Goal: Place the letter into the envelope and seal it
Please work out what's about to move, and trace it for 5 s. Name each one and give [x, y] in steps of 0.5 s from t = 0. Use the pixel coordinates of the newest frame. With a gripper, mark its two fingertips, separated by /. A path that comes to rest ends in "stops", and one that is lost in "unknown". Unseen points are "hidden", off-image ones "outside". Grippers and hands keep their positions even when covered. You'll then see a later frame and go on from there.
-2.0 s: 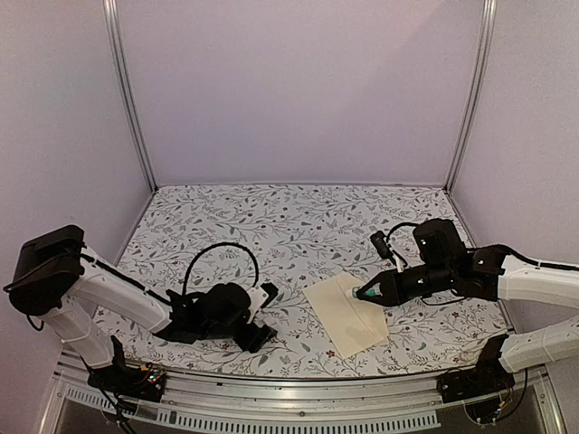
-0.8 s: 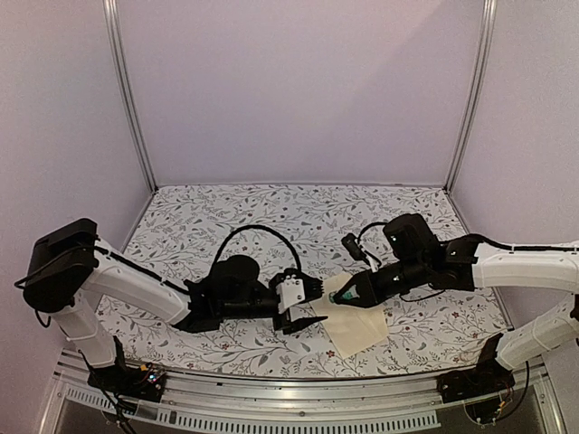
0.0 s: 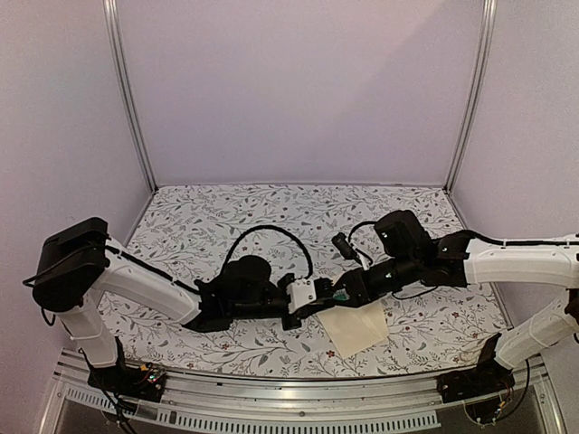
green and white glue stick: [334, 297] [326, 286] [323, 281] [324, 279] [326, 276] [325, 278] [319, 285] stops
robot's left gripper: [331, 296]/[332, 305] [325, 281]/[327, 290] [324, 279]/[325, 288] [322, 274]/[324, 282] [323, 272]/[327, 280] [323, 276]/[327, 285] [318, 287]/[320, 295] stops
robot's right gripper: [325, 300]/[333, 298] [329, 274]/[336, 270] [332, 269]/[334, 268] [332, 264]/[334, 263] [332, 262]/[336, 262] [332, 265]/[335, 265] [327, 273]/[329, 272] [325, 275]/[330, 272] [318, 271]/[329, 267] [318, 284]/[327, 282] [317, 287]/[323, 285]

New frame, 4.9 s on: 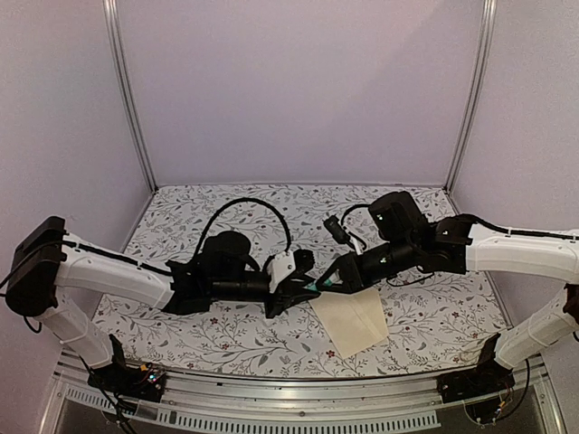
green and white glue stick: [319, 284] [322, 285] [330, 283] [350, 276] [358, 284] [359, 294] [355, 297] [351, 298] [350, 300] [357, 309] [364, 312]
robot's left gripper: [317, 285]/[319, 294] [319, 285]/[321, 294] [320, 283]/[324, 300] [308, 257]/[323, 292] [303, 250]/[319, 269] [326, 268]/[327, 269] [327, 287]/[327, 287] [331, 292]/[331, 292] stops
robot's right gripper: [318, 286]/[323, 285] [319, 287]/[321, 287] [323, 289]/[326, 289] [348, 272]/[351, 272] [354, 287]/[357, 286] [356, 297]/[360, 296] [351, 301]/[355, 299] [347, 302]/[350, 301] [345, 306]/[348, 305] [354, 318]/[358, 317] [364, 322]/[368, 320]

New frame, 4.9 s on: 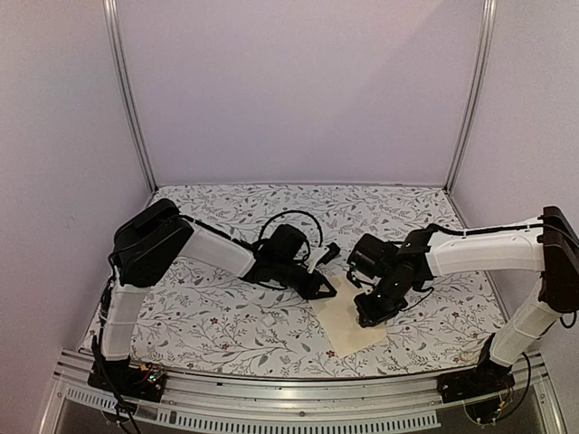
green and white glue stick: [365, 314] [354, 304] [350, 298] [358, 309] [358, 310] [357, 310] [346, 302] [357, 307] stops
robot's right gripper: [364, 323]/[368, 321] [353, 312]/[357, 310] [351, 307]/[354, 305] [359, 319]/[362, 318] [349, 310]/[353, 308] [360, 323]/[364, 321] [346, 310]/[349, 308] [360, 318]/[363, 316] [350, 306]/[354, 305] [354, 309]/[358, 308] [361, 323]/[364, 322]

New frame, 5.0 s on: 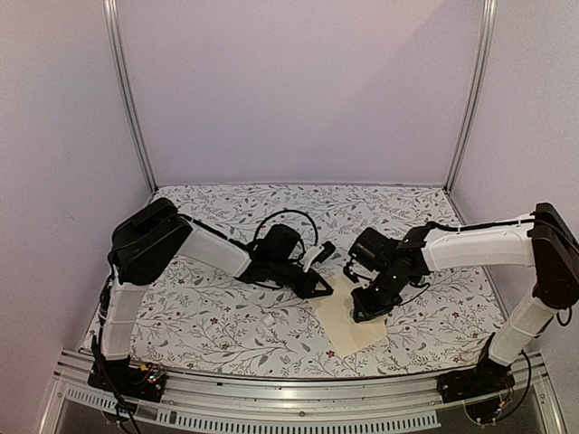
green and white glue stick: [359, 308] [356, 308] [352, 301] [358, 304] [371, 313] [362, 307] [351, 299] [343, 291] [351, 280] [363, 265] [362, 267]
cream envelope: [347, 315] [347, 315] [347, 315] [347, 315] [347, 315] [347, 315] [347, 315] [342, 308] [341, 297] stops
robot's left gripper: [329, 291]/[329, 291] [329, 291]/[329, 291] [329, 291]/[329, 291] [329, 291]/[329, 291] [328, 291]/[328, 291] [328, 291]/[328, 291] [328, 291]/[328, 291] [327, 287]/[327, 287] [321, 289]/[321, 289] [306, 253]/[318, 266] [270, 289]/[288, 311]
robot's right gripper: [360, 321]/[363, 319] [361, 324]/[365, 322] [352, 309]/[356, 308] [360, 316]/[363, 314] [371, 327]/[375, 325] [363, 319]/[367, 318] [353, 310]/[357, 308] [344, 300]/[347, 299] [346, 286]/[349, 285] [360, 267]/[364, 266] [356, 267]/[359, 266]

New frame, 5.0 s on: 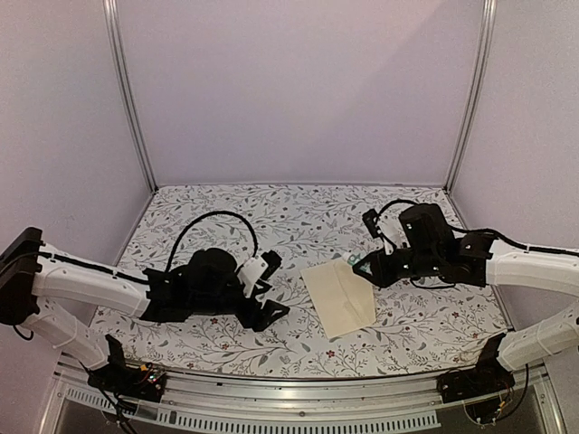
green and white glue stick: [363, 266] [346, 279] [329, 296] [316, 312] [314, 318] [315, 319] [316, 320] [293, 287] [296, 297] stops
robot's left gripper: [270, 289]/[288, 311] [266, 311]/[281, 338] [268, 307]/[279, 340] [302, 307]/[310, 336] [307, 308]/[311, 324] [303, 313]/[306, 325] [304, 314]/[307, 323] [282, 284]/[286, 293] [291, 296]/[293, 305] stops
robot's right gripper: [356, 267]/[359, 266] [341, 283]/[343, 281] [326, 296]/[327, 293] [310, 318]/[311, 316] [307, 324]/[309, 322] [310, 326]/[312, 324] [310, 326]/[313, 322] [320, 293]/[328, 281] [312, 287]/[319, 277] [314, 285]/[319, 275] [306, 292]/[309, 285]

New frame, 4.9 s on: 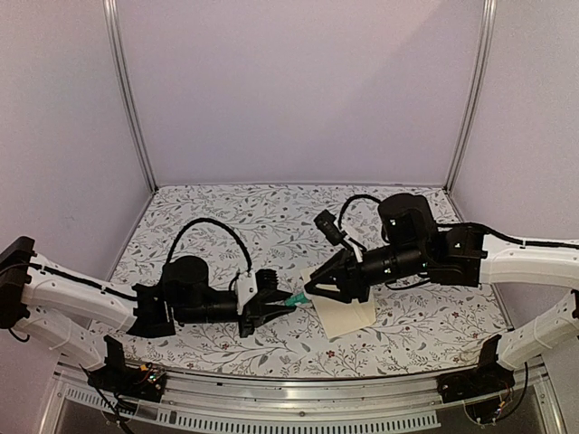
green and white glue stick: [296, 299] [296, 298] [294, 294] [291, 288] [293, 289] [295, 293] [295, 295] [295, 295] [294, 294] [292, 289] [286, 284]
robot's left gripper: [292, 298]/[294, 307] [291, 296]/[293, 305] [289, 293]/[291, 301] [285, 287]/[289, 295] [291, 283]/[295, 292] [292, 294]/[294, 303] [292, 294]/[294, 302] [292, 294]/[294, 302] [292, 293]/[294, 302] [287, 287]/[289, 296] [282, 280]/[286, 288]
robot's right gripper: [306, 288]/[310, 281] [306, 292]/[309, 287] [305, 288]/[307, 286] [299, 280]/[302, 280] [288, 273]/[302, 268] [298, 289]/[308, 280] [304, 288]/[311, 282] [307, 289]/[314, 283] [308, 289]/[312, 285] [304, 283]/[306, 281] [296, 283]/[309, 280]

